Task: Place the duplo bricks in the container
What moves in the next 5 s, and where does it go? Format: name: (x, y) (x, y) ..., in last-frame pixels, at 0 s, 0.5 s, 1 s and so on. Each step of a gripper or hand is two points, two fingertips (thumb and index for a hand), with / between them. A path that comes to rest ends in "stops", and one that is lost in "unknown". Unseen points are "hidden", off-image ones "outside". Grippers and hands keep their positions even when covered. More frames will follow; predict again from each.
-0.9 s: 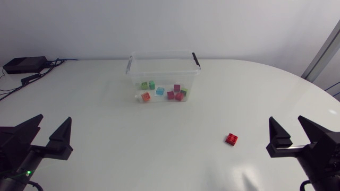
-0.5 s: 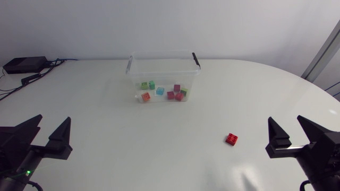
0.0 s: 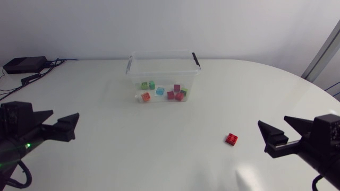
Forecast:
red duplo brick: (232, 140) (232, 140) (179, 121) (158, 114) (158, 114) (161, 114) (278, 143) (280, 144) (263, 135) (242, 126) (230, 122)
clear plastic ruler: hidden (296, 157) (303, 151) (306, 146) (284, 128) (178, 107) hidden hidden (294, 149) (317, 150) (329, 154)
human hand: outside (319, 164)/(303, 153) (322, 158)/(310, 148) (325, 153)/(315, 145) (295, 134)/(286, 129) (187, 99)/(179, 105) outside outside (325, 159)/(316, 158) outside outside
robot's left gripper: (55, 114)/(82, 117) (63, 110)/(89, 115) (70, 117)/(95, 123) (80, 120)/(102, 128) (118, 112)/(136, 123) (142, 110)/(158, 122) (143, 113)/(159, 126) (116, 103)/(135, 116) (106, 100)/(126, 112) (102, 104)/(123, 116) (102, 105)/(122, 117)
robot's right gripper: (254, 125)/(282, 120) (244, 122)/(267, 117) (226, 142)/(245, 136) (219, 147)/(237, 140) (235, 135)/(256, 130) (243, 132)/(265, 127) (243, 135)/(265, 130) (266, 142)/(290, 142) (269, 151)/(294, 156) (254, 135)/(276, 138) (221, 127)/(238, 125)

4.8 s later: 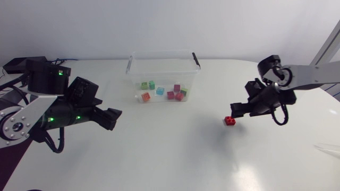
red duplo brick: (229, 121) (232, 123) (234, 126) (234, 126) (236, 116) (229, 62) (186, 71) (160, 84) (157, 86) stops
clear plastic ruler: (330, 150) (326, 161) (321, 171) hidden hidden hidden hidden hidden hidden hidden hidden
robot's left gripper: (103, 104)/(123, 116) (102, 106)/(122, 118) (102, 107)/(122, 119) (102, 108)/(122, 120) (102, 110)/(122, 122) (99, 112)/(119, 123) (86, 105)/(109, 115) (76, 97)/(101, 106) (30, 93)/(63, 97) (12, 106)/(49, 107) (20, 112)/(55, 113)
robot's right gripper: (230, 120)/(249, 118) (222, 121)/(232, 120) (228, 127)/(239, 125) (228, 130)/(239, 130) (230, 128)/(237, 128) (224, 62)/(232, 62) (178, 43)/(187, 42) (221, 20)/(248, 21) (253, 63)/(287, 60) (296, 77)/(335, 73) (296, 104)/(333, 101)

